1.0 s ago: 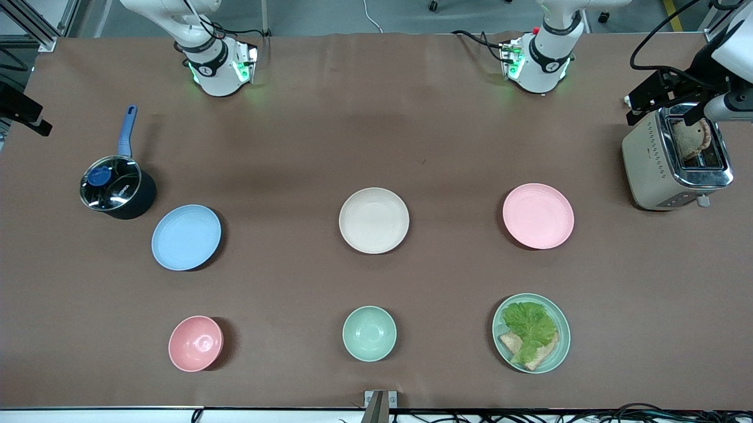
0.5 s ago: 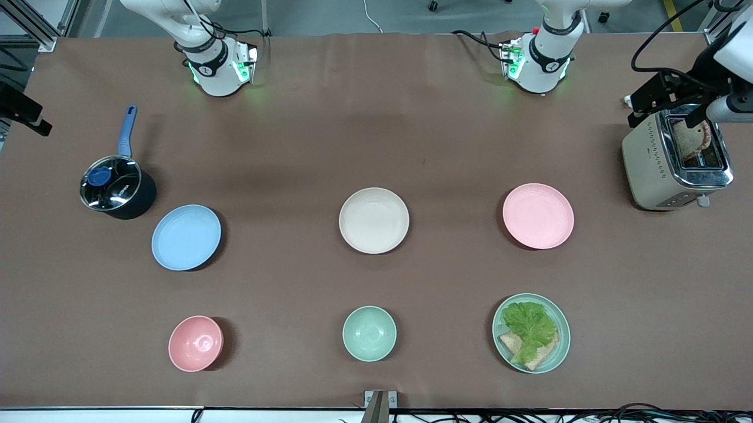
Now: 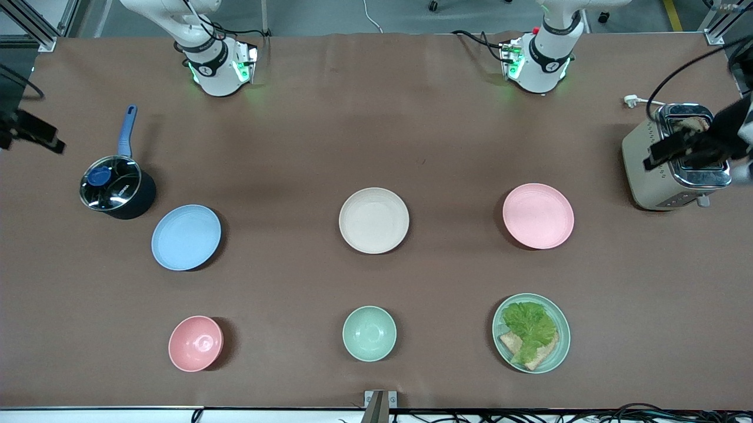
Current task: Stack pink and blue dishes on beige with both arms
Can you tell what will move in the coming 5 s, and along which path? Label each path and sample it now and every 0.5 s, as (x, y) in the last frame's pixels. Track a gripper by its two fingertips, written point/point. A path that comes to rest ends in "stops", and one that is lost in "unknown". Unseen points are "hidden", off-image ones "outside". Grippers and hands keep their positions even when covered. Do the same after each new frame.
blue plate: (186, 237) (186, 237) (186, 237) (186, 237) (188, 240) (171, 229) (206, 202) (292, 192) (329, 201) (357, 207) (372, 211)
pink plate: (538, 216) (538, 216) (538, 216) (538, 216) (537, 218) (474, 215) (406, 211) (386, 217) (377, 219) stops
robot's left gripper: (645, 168)/(689, 168) (588, 217)/(620, 219) (565, 218)/(592, 222) (557, 221)/(574, 222) (565, 222)/(568, 222) (522, 218)/(524, 218) (436, 212)/(438, 212) (416, 215)/(418, 215) (400, 216)/(421, 215) (470, 223)/(506, 222) (554, 208)/(598, 210)
robot's right gripper: (15, 147)/(63, 151) (83, 219)/(119, 220) (127, 235)/(151, 232) (153, 238)/(169, 235) (159, 239)/(160, 239) (123, 234)/(125, 234) (161, 204)/(163, 203) (254, 191)/(255, 191) (295, 202)/(297, 202) (325, 206)/(326, 206) (338, 208)/(340, 208)

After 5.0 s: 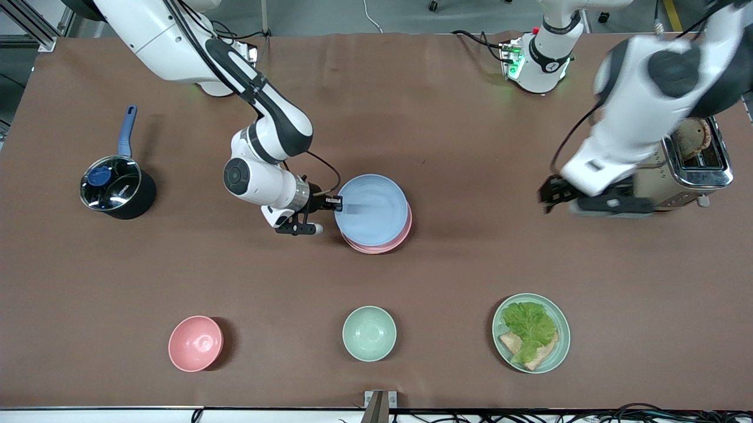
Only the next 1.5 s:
robot's left gripper: (546, 211)/(589, 213) (652, 156)/(705, 159) (684, 140)/(740, 141) (691, 138)/(746, 138)
robot's right gripper: (339, 208)/(340, 208) (338, 206)/(348, 206) (252, 195)/(286, 195) (93, 180)/(133, 187)

